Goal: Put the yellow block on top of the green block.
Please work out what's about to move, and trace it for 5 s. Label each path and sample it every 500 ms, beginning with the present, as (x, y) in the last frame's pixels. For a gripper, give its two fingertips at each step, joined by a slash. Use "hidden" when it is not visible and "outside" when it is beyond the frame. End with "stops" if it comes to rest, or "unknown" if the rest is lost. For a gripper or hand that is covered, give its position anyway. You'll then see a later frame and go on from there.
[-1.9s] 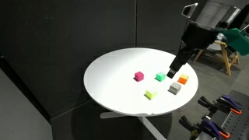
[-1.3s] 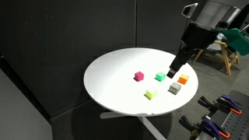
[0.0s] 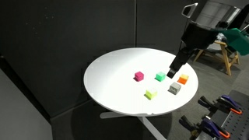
gripper: (179, 67)/(170, 76) (179, 67)/(170, 76) (176, 64)/(167, 72) (174, 55)/(164, 59) (176, 52)/(165, 55) (176, 56)/(165, 60) (171, 55)/(160, 59) (169, 55)/(159, 59) (169, 56)/(159, 60) (170, 61)/(160, 65) (166, 65)/(156, 70)

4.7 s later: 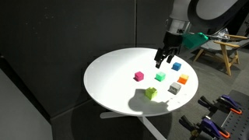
gripper: (168, 63)/(158, 67) (165, 68)/(155, 72) (162, 72)/(152, 76) (162, 76)/(152, 80) (159, 80)/(150, 84) (158, 82)/(149, 87) (158, 84)/(149, 89) (158, 86)/(149, 91) (158, 86)/(149, 92) (157, 89)/(151, 92) (155, 88)/(150, 90)

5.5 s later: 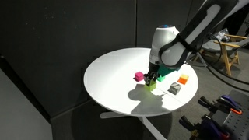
yellow block: (150, 85) (151, 74) (154, 68) (157, 63) (159, 60) (159, 60) (160, 62) (161, 62) (163, 64) (164, 66) (163, 66)
gripper: (153, 82)/(148, 85) (154, 73)/(148, 74) (158, 63)/(152, 64) (162, 59)/(156, 60) (164, 58)/(157, 58) (163, 59)/(156, 59) (163, 61)/(157, 61) (165, 62)/(159, 61) (167, 64)/(160, 64) stops

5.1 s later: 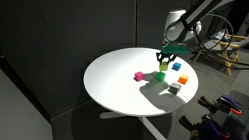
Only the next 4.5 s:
yellow block: (163, 66) (163, 68) (163, 70) (163, 71) stops
gripper: (167, 65)/(161, 65) (166, 67)/(160, 66) (166, 68)/(160, 68) (168, 67)/(158, 67) (168, 66)/(156, 66) (169, 66)/(156, 66) (173, 67)/(160, 68) (175, 64)/(161, 65) (176, 60)/(162, 60) (176, 60)/(162, 61)

